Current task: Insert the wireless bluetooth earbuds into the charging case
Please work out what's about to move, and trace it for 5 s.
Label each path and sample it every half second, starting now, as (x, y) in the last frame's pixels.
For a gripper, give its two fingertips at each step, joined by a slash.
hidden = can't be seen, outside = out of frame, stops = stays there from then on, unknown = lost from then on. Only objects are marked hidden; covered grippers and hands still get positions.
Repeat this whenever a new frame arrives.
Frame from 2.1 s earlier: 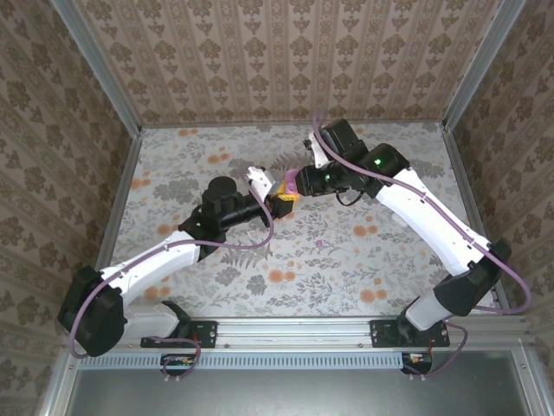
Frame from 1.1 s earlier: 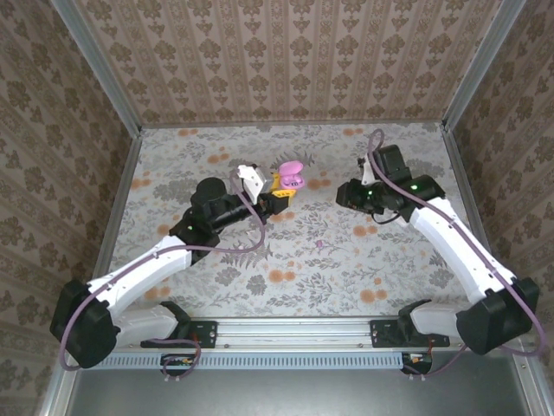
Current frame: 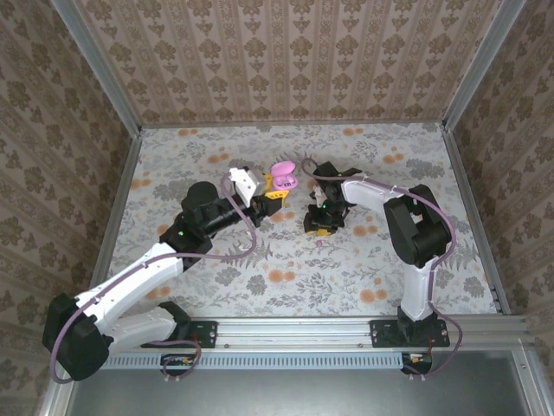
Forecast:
robot's right gripper: (308, 233)/(318, 234) (313, 241)/(323, 241) (312, 245)/(321, 246) (312, 241)/(321, 242) (313, 245)/(323, 246) (313, 251)/(322, 252) (314, 250)/(322, 251) (314, 245)/(324, 246) (313, 240)/(323, 239) (315, 243)/(323, 242) (315, 244)/(323, 243)

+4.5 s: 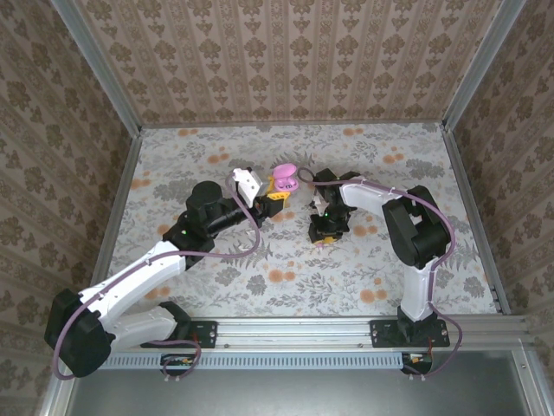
pink earbud: (320, 244) (321, 245) (321, 245) (327, 247) (332, 248) (336, 249) (334, 250) (331, 250) stops
robot's right gripper: (315, 243)/(323, 242) (315, 244)/(323, 243) (315, 244)/(323, 244) (318, 246)/(324, 245) (329, 249)/(336, 250) (331, 246)/(340, 247) (329, 250)/(339, 253) (324, 247)/(333, 250) (323, 249)/(333, 252) (327, 240)/(336, 241) (325, 245)/(333, 246)

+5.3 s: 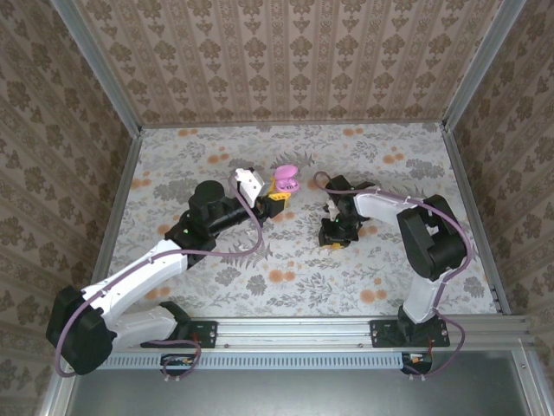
robot's right gripper: (323, 247)/(331, 247) (322, 247)/(330, 247) (323, 245)/(328, 246) (323, 225)/(329, 225) (324, 188)/(330, 189) (301, 188)/(307, 188) (293, 186)/(299, 186) (290, 187)/(295, 187) stops

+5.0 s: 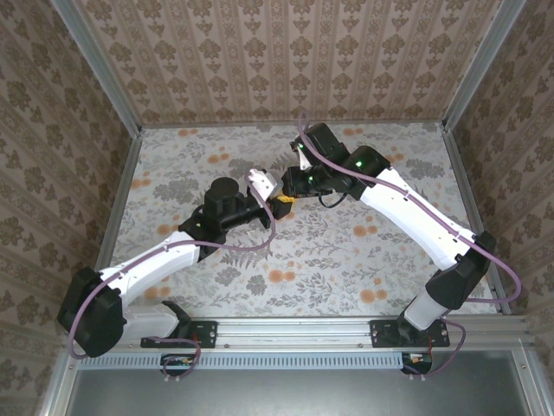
pink charging case: (293, 185) (295, 183) (297, 182) (299, 181) (298, 179) (297, 177) (296, 174) (299, 174) (314, 179) (322, 193) (317, 200)
robot's left gripper: (289, 189)/(295, 197) (289, 189)/(295, 197) (290, 188)/(296, 197) (294, 186)/(300, 196) (294, 186)/(299, 195) (293, 177)/(299, 187) (293, 174)/(299, 184) (291, 171)/(300, 185) (276, 169)/(294, 190) (250, 163)/(273, 179) (239, 166)/(263, 181)
robot's right gripper: (285, 188)/(294, 187) (287, 183)/(298, 182) (313, 168)/(324, 171) (302, 161)/(312, 167) (300, 175)/(310, 182) (300, 171)/(306, 182) (297, 170)/(300, 181) (298, 170)/(299, 177) (321, 170)/(325, 176) (322, 196)/(327, 201) (317, 196)/(322, 201)

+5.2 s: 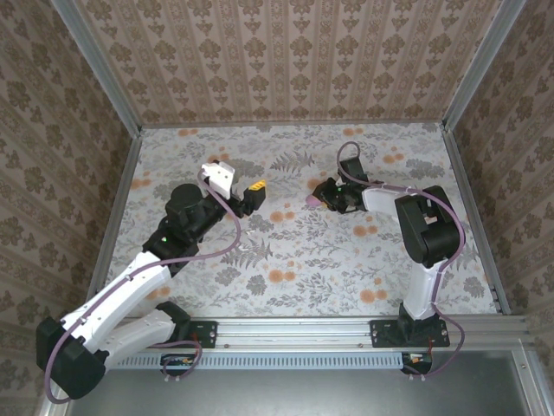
white charging case: (401, 218) (401, 218) (401, 218) (401, 218) (401, 218) (398, 220) (388, 227) (384, 230) (383, 231) (361, 247) (347, 249)
robot's right gripper: (315, 195)/(320, 200) (315, 196)/(323, 202) (320, 201)/(329, 208) (349, 188)/(363, 197) (401, 198)/(411, 211) (393, 204)/(405, 214) (380, 218)/(394, 226) (376, 227)/(393, 233) (376, 230)/(390, 235) (353, 246)/(368, 249) (334, 255)/(351, 259)

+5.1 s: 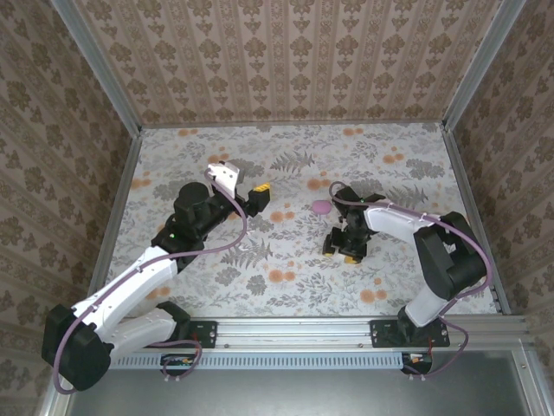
white charging case: (345, 249) (347, 248) (345, 252) (343, 256) (342, 259) (341, 262) (340, 260) (340, 257) (330, 231) (322, 209) (323, 205)
robot's left gripper: (245, 170)/(268, 184) (244, 170)/(267, 183) (244, 170)/(267, 183) (245, 170)/(268, 183) (246, 170)/(269, 183) (246, 171)/(269, 184) (246, 171)/(269, 184) (247, 171)/(269, 184) (261, 182)/(279, 190) (295, 195)/(307, 199) (309, 200)/(319, 205)
robot's right gripper: (328, 256)/(345, 261) (332, 224)/(348, 229) (335, 228)/(350, 234) (334, 244)/(348, 249) (332, 256)/(349, 256) (331, 262)/(350, 260) (333, 267)/(350, 264) (336, 266)/(350, 264) (326, 238)/(338, 233) (320, 218)/(330, 209) (318, 211)/(328, 201)

